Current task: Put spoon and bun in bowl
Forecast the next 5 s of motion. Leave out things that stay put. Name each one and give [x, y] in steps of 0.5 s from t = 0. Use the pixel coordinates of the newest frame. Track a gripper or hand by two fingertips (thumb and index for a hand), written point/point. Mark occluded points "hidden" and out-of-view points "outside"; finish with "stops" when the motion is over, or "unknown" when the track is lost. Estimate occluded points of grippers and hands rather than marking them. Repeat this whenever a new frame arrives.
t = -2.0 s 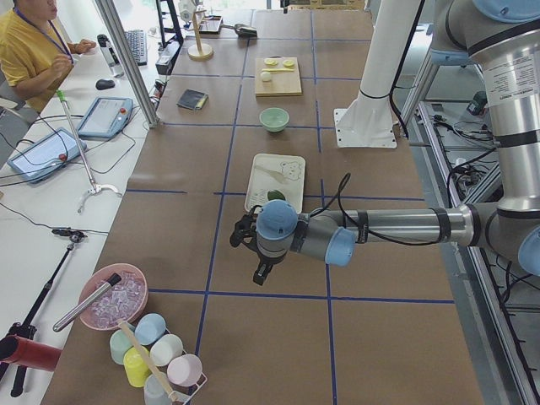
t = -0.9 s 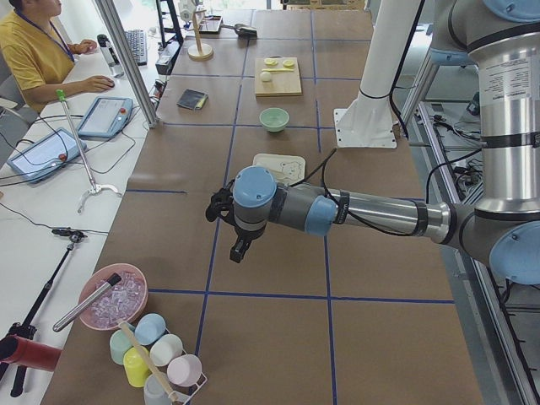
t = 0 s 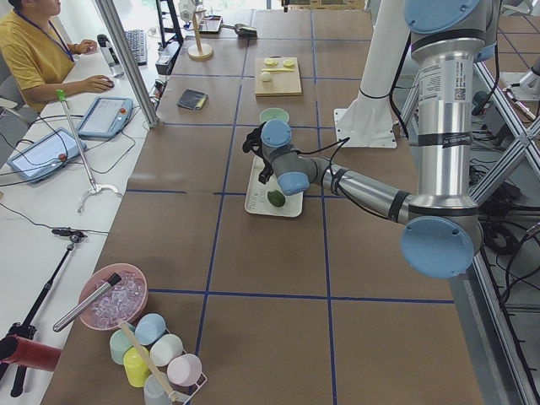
white spoon: [270, 172] [270, 172] [270, 172] [270, 172] [270, 171] [270, 169] [270, 161] [269, 142] [268, 122] [268, 112] [268, 116]
hand on the right: [90, 51]/[98, 46] [98, 43]/[105, 39] [103, 37]/[111, 34] [104, 39]/[113, 36] [105, 40]/[114, 37] [106, 40]/[116, 37] [109, 40]/[120, 37] [118, 40]/[128, 37] [127, 40]/[137, 37] [132, 40]/[142, 37] [132, 40]/[142, 37]
robot's left gripper: [267, 180]/[280, 161] [275, 167]/[287, 153] [261, 163]/[273, 153] [257, 168]/[267, 160] [261, 171]/[270, 165] [264, 172]/[269, 168] [267, 163]/[268, 162] [270, 134]/[271, 133] [271, 111]/[271, 110] [265, 111]/[266, 109] [262, 119]/[264, 106]

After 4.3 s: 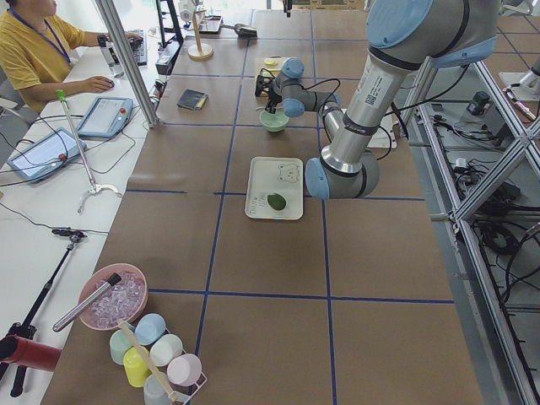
hand on the right: [132, 40]/[142, 37] [132, 40]/[142, 37] [132, 40]/[142, 37] [132, 40]/[142, 37] [132, 40]/[140, 37] [131, 40]/[139, 37] [131, 40]/[140, 37] [132, 40]/[142, 37] [132, 39]/[142, 37] [125, 36]/[132, 33] [70, 15]/[67, 10]
robot's left gripper: [267, 110]/[267, 109] [263, 116]/[264, 108] [259, 123]/[263, 107] [255, 130]/[261, 114] [255, 134]/[261, 117] [255, 134]/[261, 118] [255, 135]/[261, 118] [256, 135]/[262, 118] [257, 135]/[262, 118] [257, 133]/[262, 116] [261, 131]/[266, 113]
robot's right gripper: [289, 18]/[286, 13] [290, 19]/[287, 15] [288, 29]/[285, 25] [282, 63]/[281, 57] [274, 76]/[274, 69] [269, 81]/[269, 74] [267, 83]/[267, 75] [266, 82]/[266, 75] [266, 81]/[266, 77] [265, 77]/[265, 76] [273, 93]/[274, 93]

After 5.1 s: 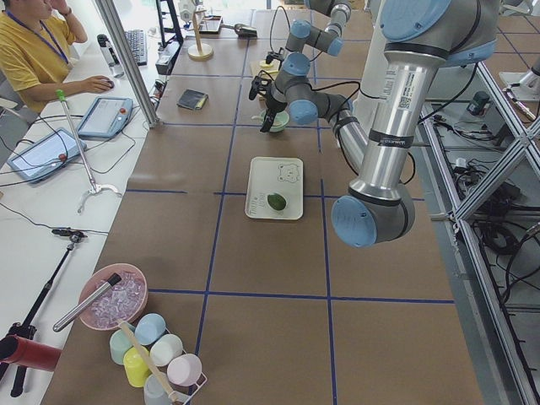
hand on the left: [105, 78]/[114, 83] [105, 78]/[114, 83] [105, 78]/[114, 83] [105, 78]/[114, 83] [105, 78]/[114, 83] [104, 78]/[112, 82] [99, 76]/[108, 79] [79, 63]/[88, 67] [59, 71]/[67, 76] [44, 96]/[51, 102] [34, 114]/[39, 121]
hand on the right: [55, 9]/[49, 3] [55, 9]/[49, 3] [54, 9]/[48, 3] [53, 10]/[47, 4] [48, 12]/[41, 5] [53, 23]/[49, 18] [72, 46]/[77, 47] [69, 58]/[77, 61] [64, 62]/[72, 65] stops
robot's left gripper: [262, 131]/[268, 113] [264, 132]/[269, 114] [263, 134]/[269, 116] [263, 138]/[268, 120] [263, 151]/[270, 134] [258, 176]/[270, 161] [247, 217]/[265, 201] [243, 248]/[261, 226] [246, 256]/[260, 232] [254, 262]/[266, 236] [238, 252]/[252, 227]
robot's right gripper: [277, 99]/[277, 99] [280, 107]/[281, 105] [277, 111]/[280, 107] [276, 112]/[279, 108] [274, 106]/[277, 101] [277, 79]/[279, 74] [273, 46]/[273, 40] [277, 16]/[275, 10] [288, 9]/[284, 3] [288, 6]/outside [287, 5]/outside

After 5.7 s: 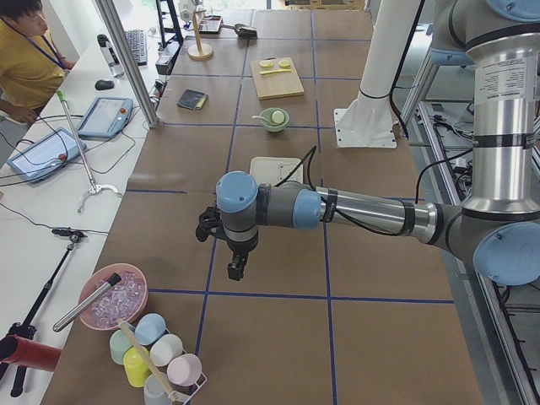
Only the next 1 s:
hand on the left: [33, 112]/[37, 120] [44, 100]/[48, 110] [55, 88]/[59, 100]
hand on the right: [66, 65]/[73, 68] [71, 60]/[72, 63] [76, 55]/[71, 59]
robot's left gripper: [240, 275]/[251, 247] [245, 282]/[255, 253] [247, 283]/[257, 254]

